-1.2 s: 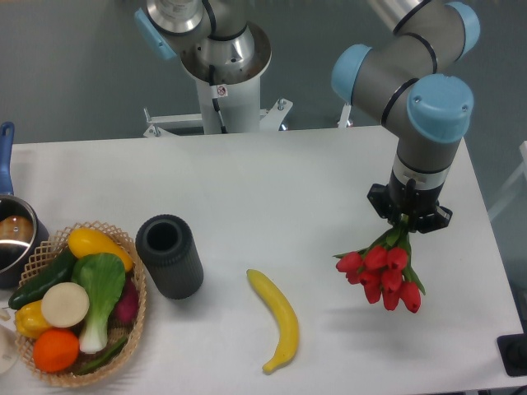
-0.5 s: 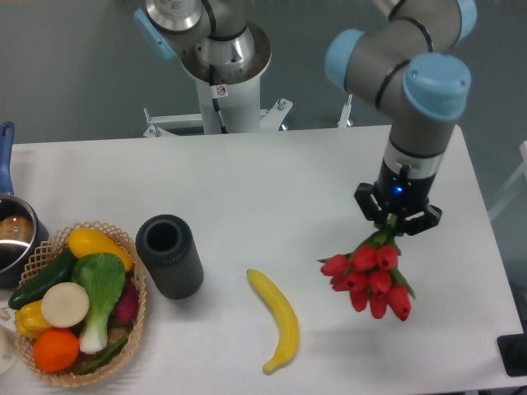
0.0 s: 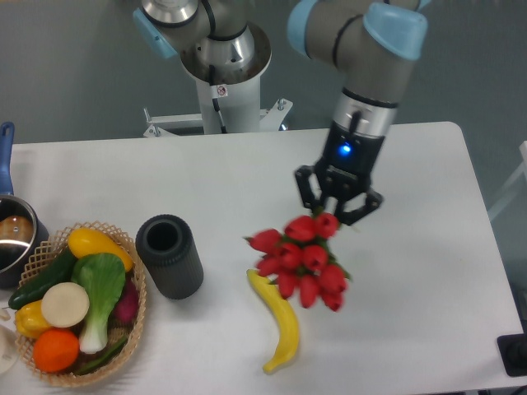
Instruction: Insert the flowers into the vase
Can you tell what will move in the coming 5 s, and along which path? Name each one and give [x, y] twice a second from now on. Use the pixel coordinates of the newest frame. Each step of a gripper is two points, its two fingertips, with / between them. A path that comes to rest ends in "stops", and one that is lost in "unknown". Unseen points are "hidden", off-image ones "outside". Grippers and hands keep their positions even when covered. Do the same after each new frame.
red tulip bouquet: [302, 257] [230, 221] [173, 183] [136, 184] [125, 203] [122, 227] [119, 228] [124, 220] [138, 209] [144, 207] [149, 205]
gripper: [318, 235]/[318, 235] [242, 225]/[242, 225] [182, 191]/[182, 191] [145, 199]/[145, 199] [141, 210]/[141, 210] [139, 237]/[138, 236] [139, 234]/[135, 229] [157, 241]/[137, 216] [184, 247]/[150, 206] [231, 223]/[189, 187] [333, 192]/[281, 175]

